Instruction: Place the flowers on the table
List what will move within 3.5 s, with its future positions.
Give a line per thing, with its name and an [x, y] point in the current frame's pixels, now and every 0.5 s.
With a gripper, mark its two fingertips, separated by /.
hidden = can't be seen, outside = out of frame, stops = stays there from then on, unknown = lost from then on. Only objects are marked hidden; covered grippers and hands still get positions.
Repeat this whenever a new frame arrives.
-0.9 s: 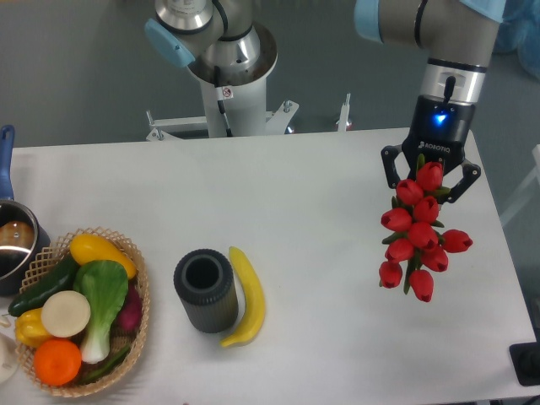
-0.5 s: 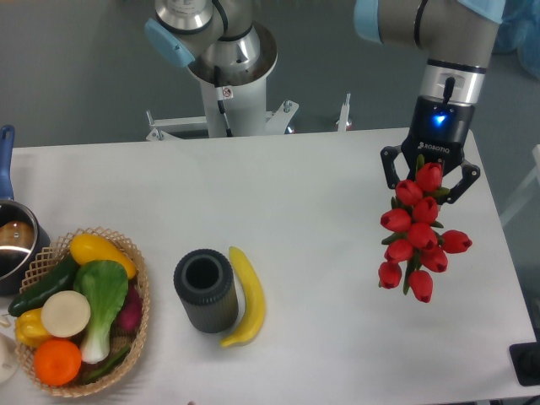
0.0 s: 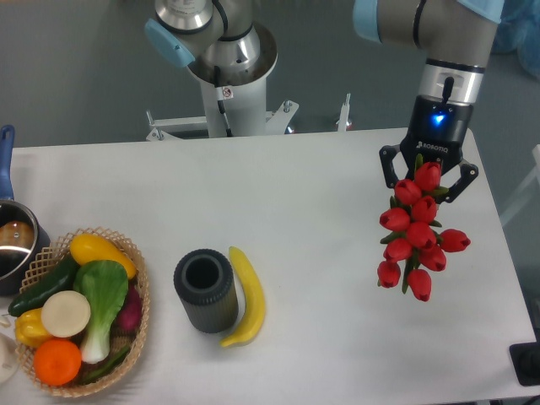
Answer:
red tulip bouquet: [418, 229] [408, 234] [380, 240] [360, 250] [352, 264] [348, 277] [361, 281] [369, 283]
gripper: [425, 223]/[401, 217] [414, 228]/[391, 221] [386, 222]/[366, 216] [362, 243]/[344, 235] [354, 264]/[338, 255] [361, 274]/[332, 259] [373, 267]/[329, 246] [415, 225]/[364, 210]

